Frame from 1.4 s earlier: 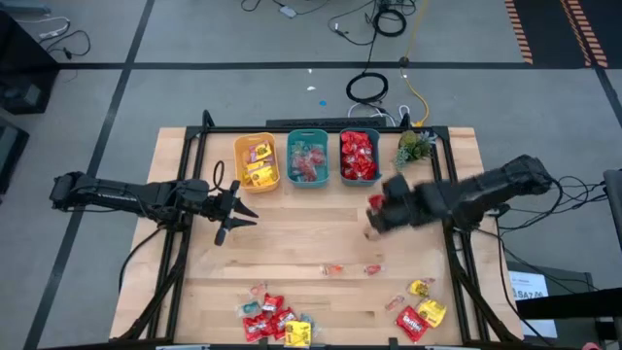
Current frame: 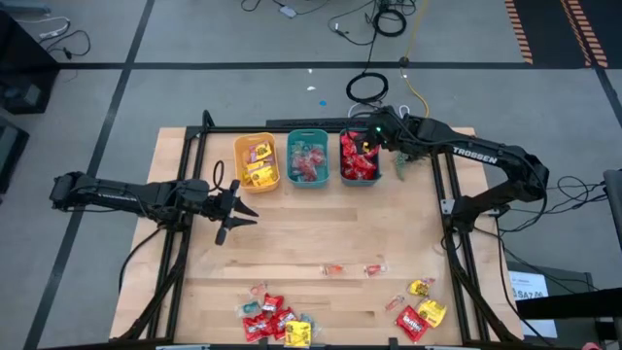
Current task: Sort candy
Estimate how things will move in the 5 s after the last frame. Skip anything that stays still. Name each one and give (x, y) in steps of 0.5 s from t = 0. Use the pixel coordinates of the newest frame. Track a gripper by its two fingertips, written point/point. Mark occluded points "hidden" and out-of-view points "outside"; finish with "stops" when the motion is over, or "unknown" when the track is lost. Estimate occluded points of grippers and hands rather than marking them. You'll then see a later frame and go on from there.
red candy in clear wrapper: (374, 269) (374, 269) (374, 269) hidden hidden (354, 225) (322, 185) (298, 155) stops
robot's right gripper: (365, 136)/(380, 131) (365, 185)/(376, 172) (379, 256)/(381, 240) (376, 278)/(375, 261) (375, 271)/(375, 269) (364, 243)/(364, 243) (313, 177)/(314, 176) (303, 146)/(304, 146) (302, 147)/(308, 142) stops

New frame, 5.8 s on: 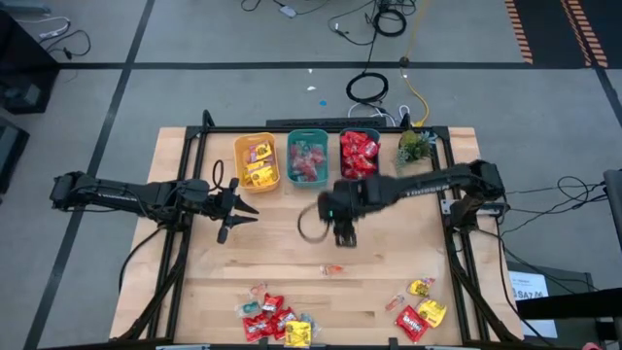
orange candy in clear wrapper: (332, 269) hidden hidden hidden (300, 154) (304, 158) stops
robot's right gripper: (334, 227)/(335, 212) (330, 268)/(329, 255) (334, 270)/(334, 265) (326, 241)/(326, 240) (309, 168)/(309, 168) (304, 146)/(310, 141) (302, 147)/(313, 139) (319, 157)/(330, 148) (361, 177)/(372, 169) (378, 205)/(389, 198) (375, 222)/(386, 216)

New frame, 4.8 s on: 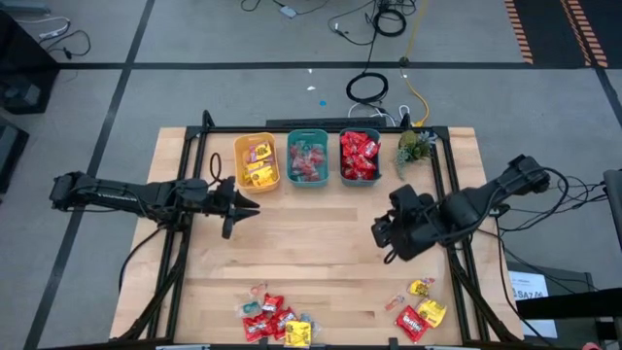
pink candy in clear wrapper: (258, 290) (258, 290) (258, 290) hidden hidden hidden hidden hidden hidden (313, 152) (314, 152)
robot's left gripper: (260, 206)/(260, 212) (258, 205)/(259, 215) (250, 218)/(250, 230) (252, 250)/(254, 263) (257, 276)/(259, 289) (258, 278)/(261, 290) (258, 287)/(258, 287) (265, 271)/(265, 272) (301, 216)/(301, 216) (309, 149)/(309, 151) (313, 144)/(313, 146)
robot's right gripper: (376, 219)/(388, 212) (371, 228)/(383, 222) (361, 272)/(373, 266) (365, 297)/(375, 288) (376, 318)/(384, 307) (383, 325)/(391, 313) (385, 321)/(392, 309) (383, 317)/(390, 305) (369, 310)/(376, 301) (360, 284)/(368, 278) (354, 275)/(363, 271)

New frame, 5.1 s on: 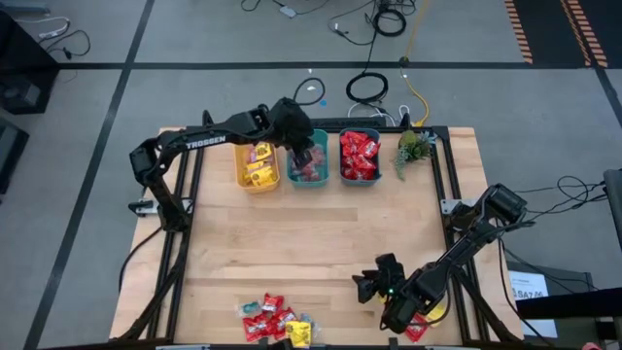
teal candy in clear wrapper: (250, 308) (250, 308) (250, 308) (250, 308) (250, 308) (250, 308) (250, 308) hidden hidden hidden (300, 184)
robot's left gripper: (313, 143)/(313, 145) (313, 139)/(314, 140) (311, 159)/(311, 161) (293, 228)/(293, 231) (273, 261)/(275, 265) (257, 287)/(259, 295) (250, 295)/(251, 304) (250, 302)/(251, 310) (248, 301)/(248, 302) (263, 251)/(263, 252) (301, 179)/(302, 180)
robot's right gripper: (353, 275)/(362, 271) (352, 275)/(360, 271) (350, 277)/(359, 273) (346, 294)/(353, 286) (350, 305)/(356, 295) (351, 310)/(356, 299) (350, 312)/(355, 301) (349, 313)/(354, 302) (349, 313)/(354, 302) (349, 311)/(353, 301) (342, 301)/(348, 292)

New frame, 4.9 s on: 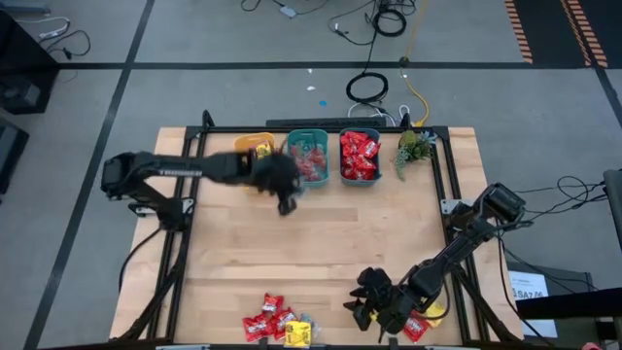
teal candy in clear wrapper: (299, 190) (303, 162) (310, 165) (315, 175) (315, 175) (315, 175) (315, 175) (315, 175) (315, 175) (315, 175) hidden
crumpled yellow candy packet: hidden hidden hidden (421, 287) (421, 287) hidden hidden hidden (401, 253) (311, 189) (257, 156)
robot's left gripper: (299, 193)/(299, 194) (301, 155)/(303, 161) (305, 153)/(307, 160) (302, 198)/(304, 206) (283, 256)/(285, 264) (266, 296)/(268, 304) (265, 297)/(266, 306) (264, 298)/(266, 306) (267, 284)/(267, 294) (257, 244)/(257, 253) (241, 220)/(242, 229)
robot's right gripper: (344, 304)/(350, 294) (336, 291)/(344, 283) (338, 290)/(346, 283) (379, 269)/(388, 261) (421, 275)/(431, 266) (420, 291)/(429, 281) (420, 286)/(426, 281) (425, 283)/(425, 283) (404, 256)/(404, 256) (314, 193)/(314, 193) (255, 158)/(255, 158)

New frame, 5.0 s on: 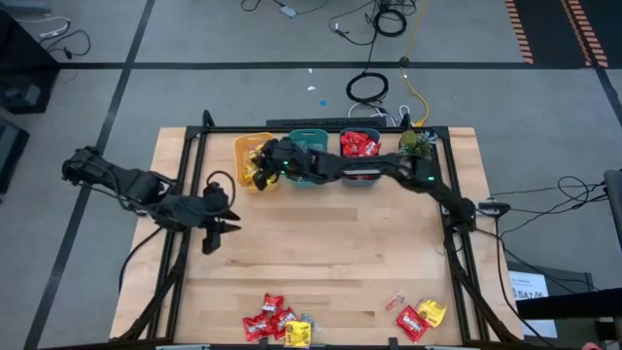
yellow Starburst packet: (432, 312) (432, 312) (432, 312) (432, 312) (432, 312) hidden hidden hidden (434, 302) (391, 271) (316, 207)
robot's left gripper: (241, 220)/(242, 229) (236, 217)/(236, 226) (237, 214)/(237, 223) (245, 216)/(246, 225) (257, 223)/(259, 231) (265, 239)/(267, 247) (267, 240)/(268, 248) (266, 243)/(268, 252) (265, 245)/(267, 253) (262, 243)/(263, 252) (258, 227)/(259, 235)
robot's right gripper: (255, 158)/(255, 158) (249, 159)/(255, 154) (262, 162)/(271, 153) (325, 195)/(332, 185) (388, 254)/(395, 248) (422, 294)/(429, 288) (428, 305)/(434, 298) (431, 308)/(436, 303) (437, 300)/(437, 300) (404, 266)/(404, 266) (316, 194)/(316, 194)

